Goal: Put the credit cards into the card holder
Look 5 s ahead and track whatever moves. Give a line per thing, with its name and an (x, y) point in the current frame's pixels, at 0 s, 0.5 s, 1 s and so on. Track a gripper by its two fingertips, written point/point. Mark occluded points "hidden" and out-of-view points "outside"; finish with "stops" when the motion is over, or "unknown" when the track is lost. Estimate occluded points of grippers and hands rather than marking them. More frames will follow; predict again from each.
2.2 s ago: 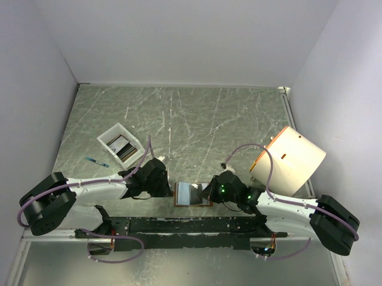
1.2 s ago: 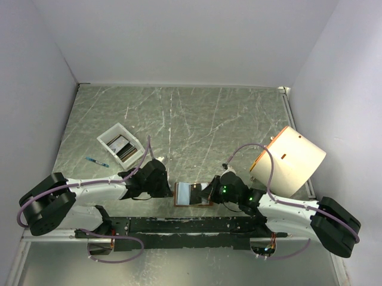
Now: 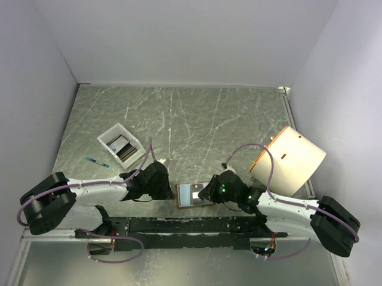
black credit card: (199, 194) (199, 194) (197, 194) (194, 194) (191, 195) (189, 195) (188, 194) (187, 194) (186, 194) stops
robot's right gripper: (199, 194)/(201, 195) (199, 192)/(206, 193) (194, 192)/(201, 193) (192, 192)/(199, 193) (190, 193)/(197, 194) (188, 194)/(193, 195) (188, 192)/(196, 192) (196, 191)/(212, 192) (199, 193)/(217, 196) (194, 191)/(210, 195) (194, 191)/(209, 195)

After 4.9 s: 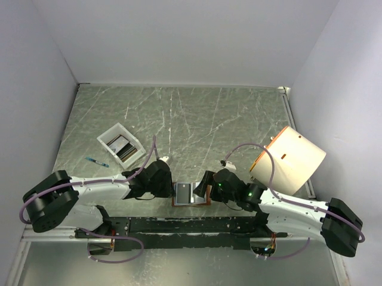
robot's left gripper: (174, 194)/(175, 194) (175, 194)/(176, 194) (176, 194)/(177, 194) (176, 194)/(177, 194) (179, 194)/(180, 194) (178, 187)/(182, 187) (171, 189)/(175, 189) (172, 187)/(177, 188) (175, 190)/(179, 190) (177, 187)/(181, 187) (178, 188)/(182, 188)
robot's right gripper: (194, 191)/(210, 195) (194, 191)/(209, 195) (192, 191)/(207, 195) (189, 191)/(203, 193) (182, 190)/(193, 191) (185, 190)/(190, 190) (183, 189)/(189, 189) (185, 190)/(189, 190) (187, 190)/(193, 189) (190, 189)/(194, 189) (191, 189)/(195, 189)

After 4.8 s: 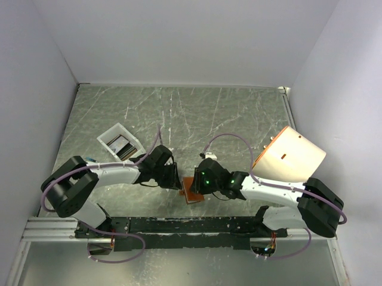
robot's left gripper: (178, 188)/(181, 187) (180, 191)/(183, 191) (180, 194)/(183, 194) (179, 196)/(181, 196) (181, 195)/(181, 195) (184, 193)/(184, 193) (185, 193)/(185, 193) (185, 192)/(185, 192) (184, 191)/(184, 191) (185, 189)/(185, 189) (178, 181)/(183, 180)
robot's right gripper: (190, 189)/(194, 189) (191, 190)/(195, 190) (191, 190)/(195, 190) (192, 190)/(195, 190) (191, 190)/(194, 190) (191, 190)/(194, 190) (190, 190)/(193, 189) (186, 195)/(190, 194) (184, 195)/(188, 195) (186, 194)/(187, 194) (188, 191)/(189, 191)

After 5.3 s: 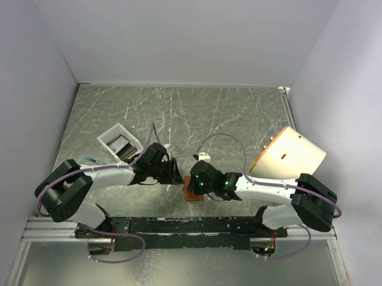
robot's left gripper: (178, 183)/(183, 182) (180, 186)/(184, 185) (183, 193)/(188, 192) (186, 192)/(187, 192) (187, 191)/(188, 191) (187, 191)/(188, 191) (188, 184)/(190, 184) (198, 178)/(198, 178) (197, 181)/(197, 181) stops
robot's right gripper: (188, 188)/(189, 188) (191, 184)/(192, 184) (192, 184)/(193, 184) (194, 183)/(195, 183) (197, 184)/(197, 184) stops

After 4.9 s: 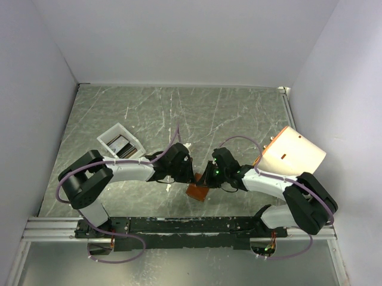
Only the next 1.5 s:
robot's left gripper: (196, 183)/(196, 183) (190, 177)/(195, 177) (169, 146)/(188, 149) (152, 150)/(170, 154)
robot's right gripper: (198, 185)/(198, 185) (197, 173)/(203, 174) (199, 151)/(218, 150) (211, 144)/(231, 144)

